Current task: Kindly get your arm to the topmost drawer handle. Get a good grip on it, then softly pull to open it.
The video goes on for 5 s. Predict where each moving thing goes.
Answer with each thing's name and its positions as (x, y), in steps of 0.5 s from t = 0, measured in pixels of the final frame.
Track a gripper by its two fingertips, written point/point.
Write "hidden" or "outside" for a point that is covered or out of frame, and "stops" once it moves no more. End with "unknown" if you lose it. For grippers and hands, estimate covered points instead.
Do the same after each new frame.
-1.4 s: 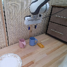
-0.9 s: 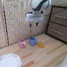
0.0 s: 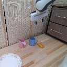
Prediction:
brown fabric drawer with metal handle: (60, 16) (60, 16) (60, 16) (60, 16) (60, 16) (60, 16) (60, 16) (60, 16) (60, 16) (60, 16) (59, 17)
gripper: (42, 22)/(37, 24) (45, 22)/(39, 25) (47, 21)/(41, 25) (49, 19)/(44, 24) (51, 18)/(47, 24) (53, 17)/(49, 22) (59, 14)/(55, 20) (64, 13)/(61, 20) (65, 15)/(62, 21) (63, 17)/(62, 20) (60, 18)/(60, 19)

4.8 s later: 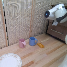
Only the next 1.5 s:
brown fabric drawer with metal handle: (60, 17) (58, 18) (57, 20) (56, 20)
gripper: (62, 17)/(62, 18) (57, 19)/(57, 20) (55, 20)/(54, 21) (53, 17)/(52, 22)

